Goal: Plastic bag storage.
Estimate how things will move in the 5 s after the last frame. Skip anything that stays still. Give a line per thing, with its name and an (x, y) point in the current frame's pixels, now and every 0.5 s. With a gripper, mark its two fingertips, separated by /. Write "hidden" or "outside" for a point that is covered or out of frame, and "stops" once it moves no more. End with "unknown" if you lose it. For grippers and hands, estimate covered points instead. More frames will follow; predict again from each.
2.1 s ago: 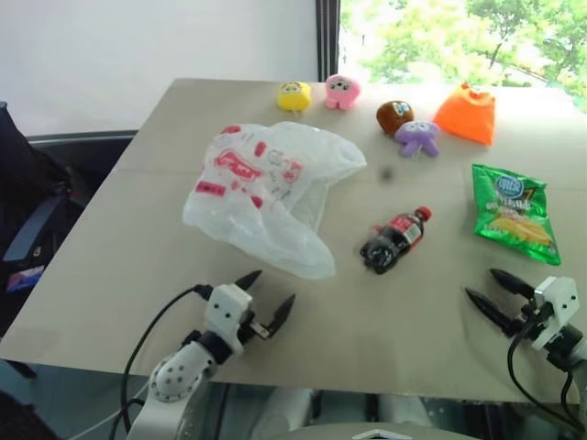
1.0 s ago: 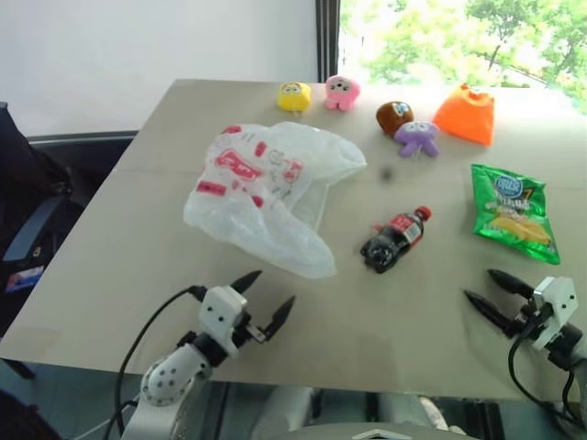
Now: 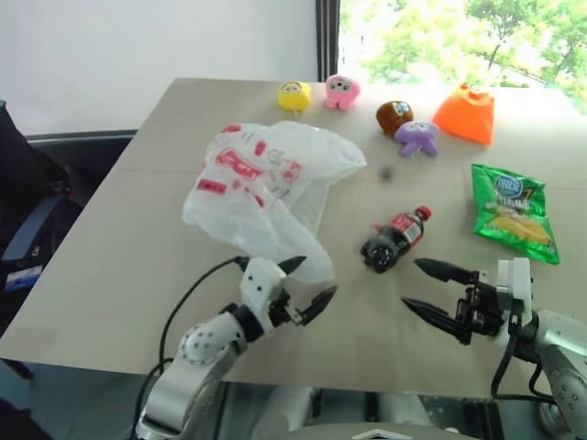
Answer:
white plastic bag with red print: (269, 193) (263, 188) (248, 184) (207, 193) (192, 193) (192, 193) (191, 194) (198, 212) (209, 242) (169, 230) (131, 219)
small cola bottle: (394, 240) (393, 239) (389, 237) (375, 232) (351, 227) (316, 208) (280, 189) (280, 183) (296, 181) (301, 179) (305, 178)
green bag of chips: (514, 213) (511, 211) (507, 209) (493, 205) (476, 197) (468, 194) (460, 190) (459, 189) (459, 188) (448, 184) (440, 182)
left gripper: (306, 257)/(338, 286) (289, 247)/(310, 264) (262, 246)/(274, 249) (233, 254)/(241, 256) (235, 249)/(242, 250) (240, 244)/(247, 246) (245, 240)/(251, 241) (271, 250)/(279, 252) (310, 269)/(319, 272) (256, 252)/(264, 254) (206, 242)/(214, 244)
right gripper: (402, 299)/(414, 260) (398, 280)/(414, 247) (396, 256)/(415, 232) (397, 220)/(415, 217) (381, 214)/(389, 208) (355, 207)/(374, 200) (330, 199)/(359, 192) (343, 186)/(375, 181) (363, 176)/(396, 173) (330, 173)/(359, 168) (300, 179)/(324, 170)

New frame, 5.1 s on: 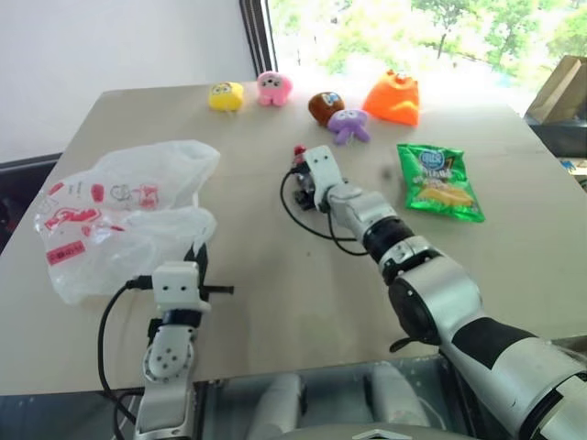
white plastic bag with red print: (124, 216) (140, 199) (242, 161) (288, 165) (268, 173) (257, 179) (256, 175) (255, 165) (254, 164) (253, 166) (244, 184)
small cola bottle: (305, 178) (338, 156) (451, 104) (428, 140) (356, 184) (309, 213) (308, 184) (309, 141) (296, 155) (290, 175) (283, 189)
green bag of chips: (438, 181) (441, 181) (439, 177) (427, 177) (442, 182) (449, 183) (446, 181) (445, 181) (440, 179) stops
left gripper: (196, 240)/(205, 242) (204, 199)/(212, 199) (311, 148)/(319, 151) (300, 212)/(309, 215) (255, 219)/(264, 219) (238, 226)/(248, 225) (254, 234)/(264, 235) (250, 237)/(260, 238) (241, 228)/(251, 227) (245, 226)/(255, 224) (263, 246)/(273, 246)
right gripper: (294, 181)/(317, 170) (326, 163)/(350, 155) (433, 121)/(466, 113) (406, 159)/(441, 144) (346, 209)/(367, 183) (302, 237)/(313, 207) (290, 200)/(304, 175) (288, 154)/(307, 132) (278, 169)/(296, 146) (275, 188)/(292, 165) (272, 201)/(288, 177)

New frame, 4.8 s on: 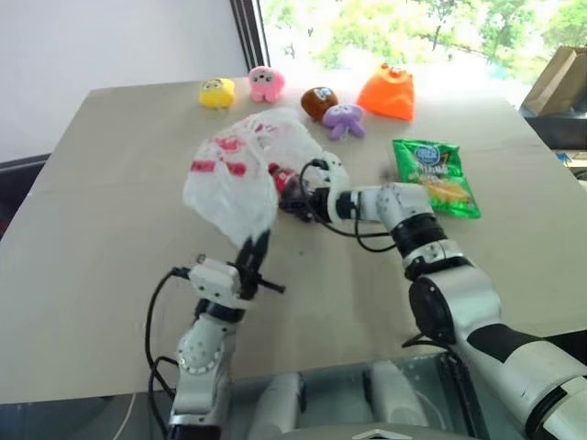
white plastic bag with red print: (251, 171) (233, 203) (232, 203) (232, 202) (234, 201) (279, 157) (301, 152) (306, 153) (309, 152) stops
small cola bottle: (291, 191) (271, 186) (270, 196) (271, 197) (271, 198) (301, 137) (327, 148) (334, 147) (337, 145) stops
green bag of chips: (435, 178) (436, 178) (435, 178) (434, 178) (434, 178) (437, 177) (437, 177) (442, 180) (448, 175) (489, 131) (419, 148)
left gripper: (260, 231)/(270, 230) (267, 269)/(278, 269) (267, 264)/(277, 264) (265, 262)/(275, 263) (263, 258)/(273, 258) (199, 182)/(206, 179) (216, 177)/(226, 172) (210, 173)/(219, 170) (212, 171)/(221, 167) stops
right gripper: (280, 204)/(295, 180) (260, 195)/(278, 174) (270, 186)/(288, 172) (288, 183)/(301, 169) (307, 176)/(316, 164) (384, 124)/(393, 109) (405, 122)/(426, 119) (421, 217)/(449, 183) (434, 200)/(451, 183) (491, 151)/(499, 146) (447, 154)/(452, 149)

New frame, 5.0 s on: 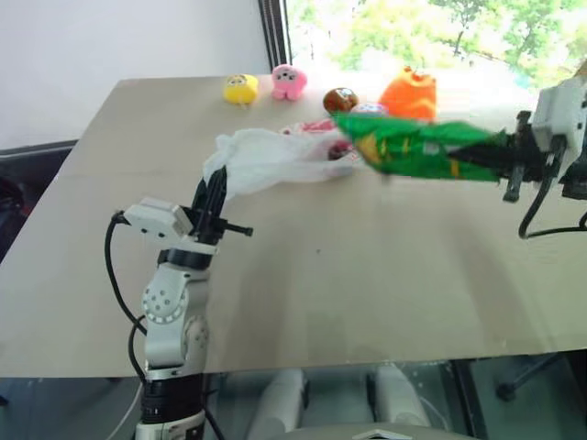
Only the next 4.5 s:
white plastic bag with red print: (312, 152) (320, 156) (323, 158) (310, 151) (305, 155) (311, 156) (315, 156) (319, 126) (315, 92) (301, 110)
small cola bottle: (340, 145) (341, 148) (338, 148) (330, 159) (331, 147) (333, 150) (336, 151) (341, 155) (344, 164) (336, 172)
green bag of chips: (419, 148) (378, 148) (349, 168) (321, 134) (305, 174) (322, 179) (329, 181) (322, 145) (304, 102) (288, 128)
left gripper: (216, 170)/(226, 166) (231, 178)/(240, 172) (239, 177)/(249, 172) (239, 172)/(249, 166) (243, 170)/(252, 163) (245, 170)/(255, 165) (244, 168)/(253, 162) (218, 98)/(228, 95) (189, 55)/(208, 60) (208, 192)/(249, 209)
right gripper: (447, 154)/(452, 149) (422, 135)/(423, 129) (379, 154)/(382, 149) (336, 119)/(343, 111) (309, 168)/(317, 148) (369, 175)/(391, 138) (393, 174)/(412, 163) (426, 105)/(432, 100) (442, 72)/(451, 59) (408, 216)/(424, 192)

